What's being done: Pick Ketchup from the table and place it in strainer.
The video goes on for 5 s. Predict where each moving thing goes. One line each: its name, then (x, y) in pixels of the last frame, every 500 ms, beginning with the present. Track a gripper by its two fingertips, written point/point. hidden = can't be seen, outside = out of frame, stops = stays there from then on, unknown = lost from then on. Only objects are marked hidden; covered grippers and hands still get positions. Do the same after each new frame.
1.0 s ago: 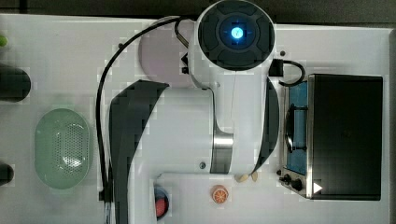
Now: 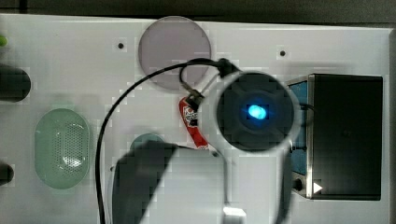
red ketchup bottle: (194, 124) hidden hidden (194, 124) (194, 124) (197, 120) (202, 115) (206, 111) (173, 123) (129, 140) (68, 141)
gripper: (233, 134)/(201, 108) (219, 129)/(185, 124) (213, 118)/(183, 122) (212, 125)/(186, 131) (211, 123)/(186, 128) (206, 125)/(189, 128) (211, 126)/(193, 129) (223, 114)/(200, 118) (200, 122)/(175, 125) (133, 135)/(109, 136) (70, 143)/(47, 146)

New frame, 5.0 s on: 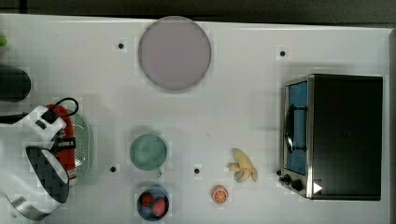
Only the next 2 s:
red ketchup bottle: (63, 141) (60, 139) (71, 145) stops
gripper: (69, 143)/(46, 146) (64, 142)/(42, 141) (78, 145)/(48, 141) (79, 142)/(48, 137) (93, 121)/(57, 109)

